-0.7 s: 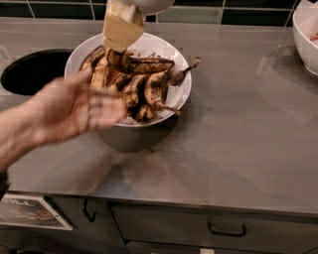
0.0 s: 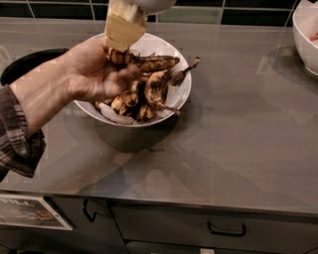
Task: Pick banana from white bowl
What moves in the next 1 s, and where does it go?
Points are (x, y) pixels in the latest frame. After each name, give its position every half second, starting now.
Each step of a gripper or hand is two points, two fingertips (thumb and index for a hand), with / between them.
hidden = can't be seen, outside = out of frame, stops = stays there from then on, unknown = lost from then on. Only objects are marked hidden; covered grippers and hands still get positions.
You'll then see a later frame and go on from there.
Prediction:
overripe banana: (140, 62) (126, 58) (103, 53)
robot gripper with yellow fingers: (118, 51)/(128, 53) (113, 57)/(124, 55) (108, 71)/(122, 59)
human hand: (112, 41)/(137, 68) (105, 38)/(117, 65) (93, 35)/(101, 71)

